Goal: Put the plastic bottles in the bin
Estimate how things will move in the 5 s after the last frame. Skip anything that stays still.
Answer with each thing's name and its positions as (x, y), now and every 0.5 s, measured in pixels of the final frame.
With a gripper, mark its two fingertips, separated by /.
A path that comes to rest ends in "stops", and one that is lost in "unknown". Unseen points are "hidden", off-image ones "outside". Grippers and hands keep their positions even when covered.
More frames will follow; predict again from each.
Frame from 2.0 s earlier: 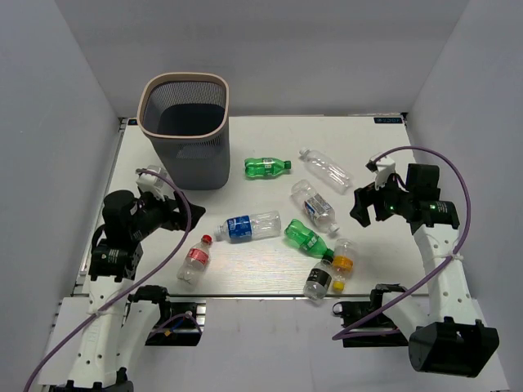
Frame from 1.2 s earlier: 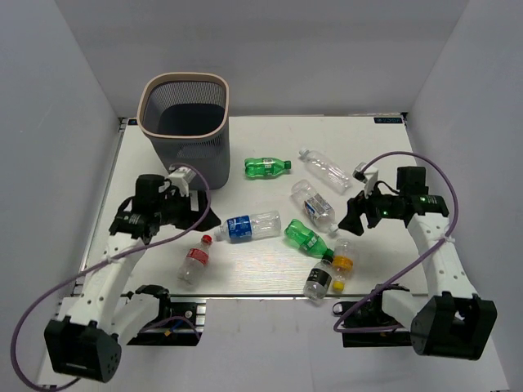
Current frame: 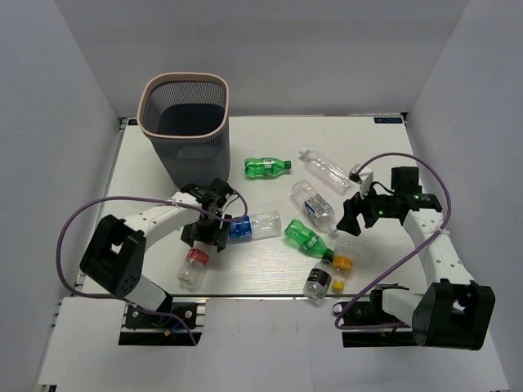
clear bottle with red label: (195, 261) (197, 262) (207, 255) (233, 201) (257, 113) (221, 134) (199, 147) (195, 151) stops
clear bottle with blue label: (249, 227) (249, 227) (249, 227) (249, 227) (249, 227) (249, 227) (249, 227) (248, 227) (250, 213) (246, 127) (189, 93)
robot's left gripper: (193, 245)/(218, 250) (188, 254)/(213, 258) (191, 259)/(211, 263) (242, 210)/(259, 216) (245, 96)/(268, 99) (161, 80)/(192, 69) (174, 130)/(205, 126) (182, 218)/(207, 214) (187, 230)/(210, 225) (200, 230)/(221, 227) (202, 229)/(222, 226)
robot's right gripper: (337, 226)/(351, 211) (337, 229)/(351, 213) (337, 228)/(351, 213) (338, 225)/(339, 223) (327, 227)/(332, 217) (307, 225)/(311, 205) (276, 233)/(274, 208) (262, 236)/(259, 213) (264, 228)/(263, 215) (259, 139)/(266, 122) (191, 110)/(197, 97)

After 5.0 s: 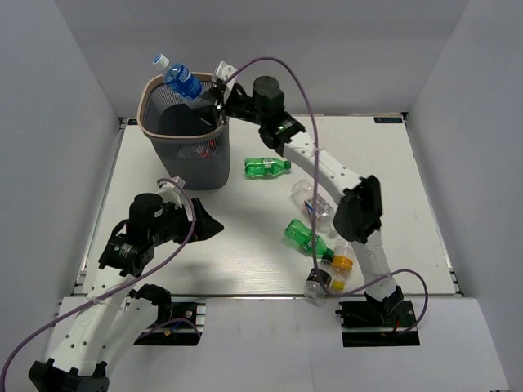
clear bottle with blue label: (188, 88) (193, 132) (202, 148) (205, 148) (205, 148) (205, 148) hidden (205, 148) stops
green soda bottle: (267, 167) (267, 167) (267, 167) (267, 168) (267, 170) (269, 172) (277, 93) hidden (189, 148) (185, 147) (183, 147)
clear unlabelled bottle: (326, 171) (326, 171) (326, 171) (326, 171) (326, 171) (326, 171) (326, 171) (326, 171) (326, 171) (326, 171) (322, 161)
robot's left gripper: (202, 229)/(223, 226) (209, 220)/(230, 219) (259, 180)/(278, 192) (259, 157)/(278, 173) (263, 157)/(278, 174) (265, 165)/(274, 175) (277, 95)/(293, 103) (177, 62)/(199, 60) (170, 86)/(201, 84) (245, 141)/(268, 150) (244, 227)/(266, 232)
robot's right gripper: (193, 109)/(199, 95) (195, 105)/(205, 87) (301, 98)/(316, 84) (344, 183)/(344, 183) (346, 196)/(352, 194) (343, 200)/(354, 194) (349, 191)/(349, 191) (336, 191)/(349, 185) (331, 172)/(349, 162) (328, 173)/(344, 163) (324, 181)/(335, 173)

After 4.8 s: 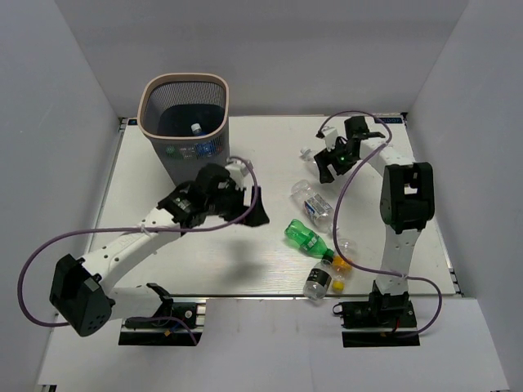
clear unlabelled bottle: (325, 169) (317, 147) (271, 110) (208, 77) (184, 121) (184, 147) (183, 149) (183, 149) (183, 149) (183, 149) hidden
green soda bottle: (308, 239) (308, 239) (308, 239) (308, 239) (308, 239) (308, 239) (309, 240) (309, 242) (302, 220) (284, 152) (198, 83)
clear bottle with black label: (319, 278) (319, 278) (319, 278) (319, 278) (319, 278) (319, 278) (318, 279) (315, 282) (299, 285) (284, 276) (273, 272)
robot's left gripper: (247, 214)/(269, 219) (247, 231)/(269, 236) (243, 251)/(265, 256) (239, 256)/(260, 261) (238, 259)/(260, 263) (265, 246)/(288, 242) (295, 237)/(318, 224) (293, 247)/(315, 234) (289, 239)/(306, 232) (279, 141)/(302, 136) (173, 75)/(194, 62)
robot's right gripper: (322, 181)/(337, 170) (324, 178)/(331, 170) (268, 107)/(273, 92) (200, 101)/(204, 89) (183, 110)/(193, 89) (298, 84)/(298, 84) (335, 169)/(352, 162) (344, 178)/(364, 171) (333, 193)/(350, 184) (326, 202)/(341, 193) (318, 203)/(334, 193)

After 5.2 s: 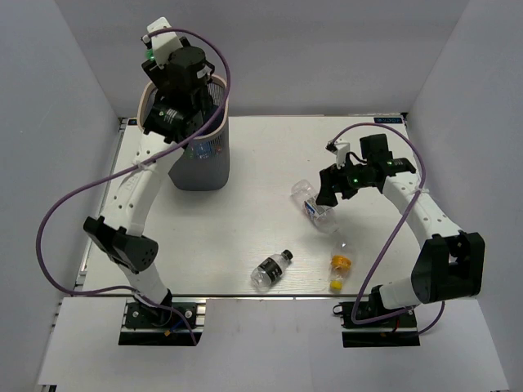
green soda bottle: (168, 67) (186, 114) (191, 134) (189, 135) (189, 135) (188, 136) (186, 137) (186, 138) (186, 138) hidden hidden
clear bottle with blue-and-white label: (315, 207) (315, 207) (315, 207) (301, 164) (248, 103) (203, 105) (193, 129) (192, 131) (192, 131) hidden hidden
clear bottle with black label: (270, 270) (270, 269) (271, 269) (271, 268) (271, 267) (271, 267) (271, 267) (271, 265) (274, 249) hidden hidden
robot's left gripper: (162, 74)/(182, 61) (189, 85)/(220, 82) (242, 176)/(264, 186) (242, 225)/(263, 234) (246, 241)/(267, 252) (244, 247)/(266, 259) (259, 243)/(279, 258) (264, 246)/(279, 268) (264, 262)/(270, 273) (270, 158)/(286, 164) (189, 89)/(214, 79)
robot's right gripper: (317, 201)/(333, 191) (311, 203)/(327, 191) (305, 208)/(321, 195) (305, 197)/(314, 188) (248, 91)/(256, 75) (192, 99)/(199, 85) (204, 87)/(213, 73) (329, 146)/(345, 137) (330, 195)/(345, 187) (330, 215)/(347, 204) (333, 227)/(347, 217)

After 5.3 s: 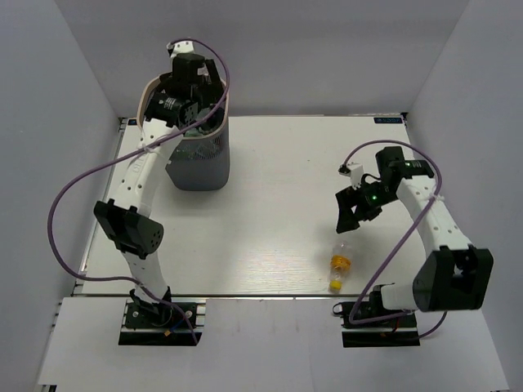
clear bottle with orange label: (340, 265) (340, 265) (340, 265) (340, 264) (340, 263) (329, 223) (304, 137) (258, 73) (212, 91) (198, 124) (195, 130)
robot's left gripper: (188, 99)/(217, 91) (226, 144)/(250, 152) (240, 176)/(259, 187) (248, 186)/(267, 197) (254, 192)/(273, 204) (256, 198)/(276, 210) (251, 224)/(271, 234) (248, 244)/(268, 252) (247, 245)/(268, 252) (245, 242)/(266, 249) (246, 228)/(268, 238)
robot's right gripper: (337, 231)/(353, 221) (342, 247)/(360, 240) (341, 253)/(359, 249) (337, 259)/(355, 254) (335, 260)/(350, 255) (324, 231)/(336, 225) (303, 128)/(317, 115) (258, 58)/(275, 39) (203, 93)/(215, 77) (210, 91)/(228, 70) (304, 163)/(327, 147)

